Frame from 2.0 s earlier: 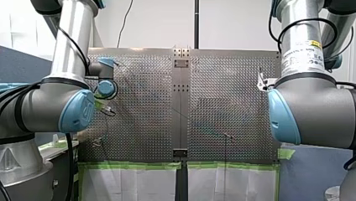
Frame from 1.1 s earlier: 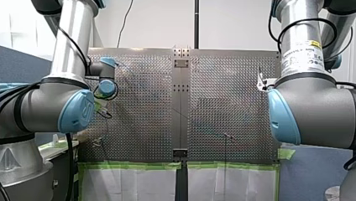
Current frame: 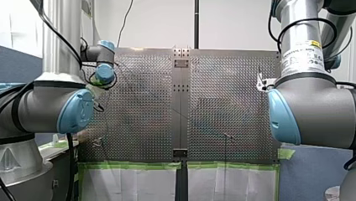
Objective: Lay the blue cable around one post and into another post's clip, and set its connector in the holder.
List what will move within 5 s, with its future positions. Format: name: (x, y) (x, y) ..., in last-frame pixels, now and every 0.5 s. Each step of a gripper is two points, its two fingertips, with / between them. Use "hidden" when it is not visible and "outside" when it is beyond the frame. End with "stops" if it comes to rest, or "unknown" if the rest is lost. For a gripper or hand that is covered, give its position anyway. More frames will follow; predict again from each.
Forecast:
left gripper: (110, 83)/(106, 87) (111, 70)/(107, 73) (113, 60)/(109, 63) (114, 51)/(111, 54) (112, 44)/(110, 47) (110, 43)/(108, 46) (110, 44)/(107, 46) stops

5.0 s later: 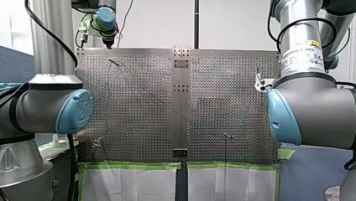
left gripper: (112, 45)/(109, 48) (125, 52)/(122, 57) (137, 73)/(135, 79) (149, 93)/(148, 101) (155, 109)/(154, 119) (150, 118)/(149, 130) (149, 117)/(148, 129) (147, 116)/(146, 128) (147, 111)/(147, 123) (147, 106)/(148, 118) (147, 100)/(149, 113)

